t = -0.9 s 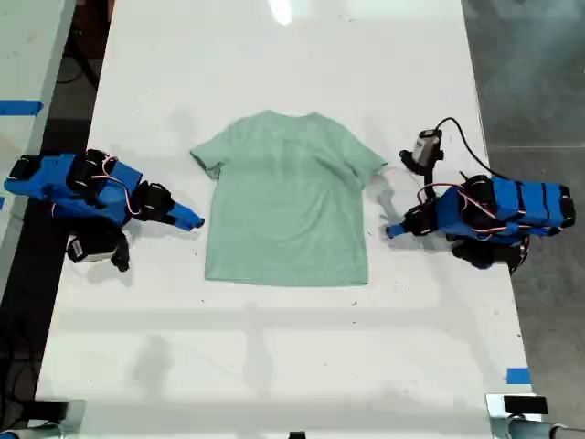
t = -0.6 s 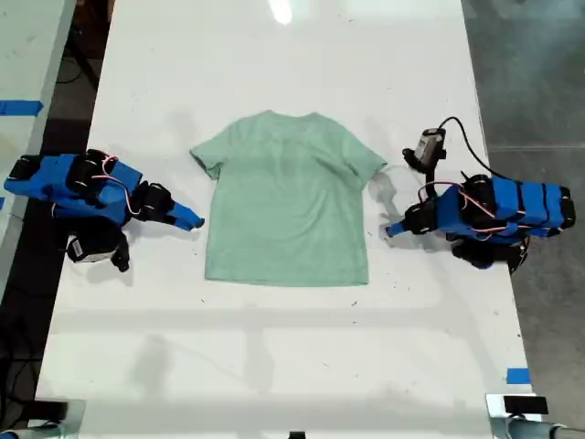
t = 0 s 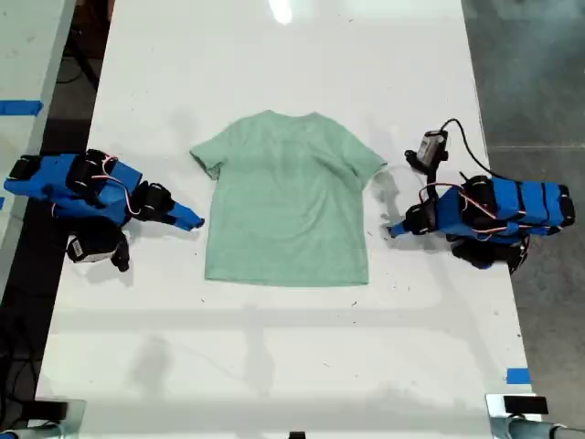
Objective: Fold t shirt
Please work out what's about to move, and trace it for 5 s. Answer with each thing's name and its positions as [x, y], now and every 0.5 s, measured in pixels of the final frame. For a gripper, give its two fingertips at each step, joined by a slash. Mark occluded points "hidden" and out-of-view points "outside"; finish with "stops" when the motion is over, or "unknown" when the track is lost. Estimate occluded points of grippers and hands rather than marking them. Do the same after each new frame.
robot's right gripper: [394, 232]/[392, 232] [405, 172]/[395, 171] [396, 155]/[380, 154] [385, 160]/[382, 160] [350, 142]/[347, 142] [311, 183]/[309, 184] [302, 196]/[287, 201] [360, 156]/[356, 156] [394, 203]/[392, 203] [395, 214]/[391, 214] [394, 216]/[390, 217]

